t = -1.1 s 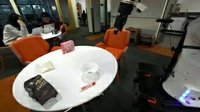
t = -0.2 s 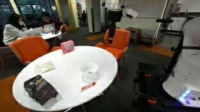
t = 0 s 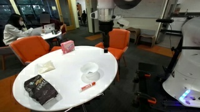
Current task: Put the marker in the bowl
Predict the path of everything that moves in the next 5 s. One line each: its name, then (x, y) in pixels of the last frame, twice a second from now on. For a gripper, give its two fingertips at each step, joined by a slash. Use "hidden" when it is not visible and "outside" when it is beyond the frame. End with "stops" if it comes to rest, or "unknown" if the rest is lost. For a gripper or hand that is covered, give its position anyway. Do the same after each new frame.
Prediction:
red and white marker: (87, 87) (87, 87) (87, 87) (88, 87) (88, 87) (88, 88) (86, 85) (82, 72) (84, 71) (86, 70) (88, 69)
gripper: (105, 45)/(106, 51) (91, 62)/(95, 71) (84, 76)/(91, 84) (84, 80)/(89, 88) (84, 85)/(89, 92) (85, 89)/(87, 91) (82, 87)/(84, 88) (79, 73)/(80, 75) (82, 65)/(83, 66) (82, 65)/(83, 66) (82, 60)/(84, 66)

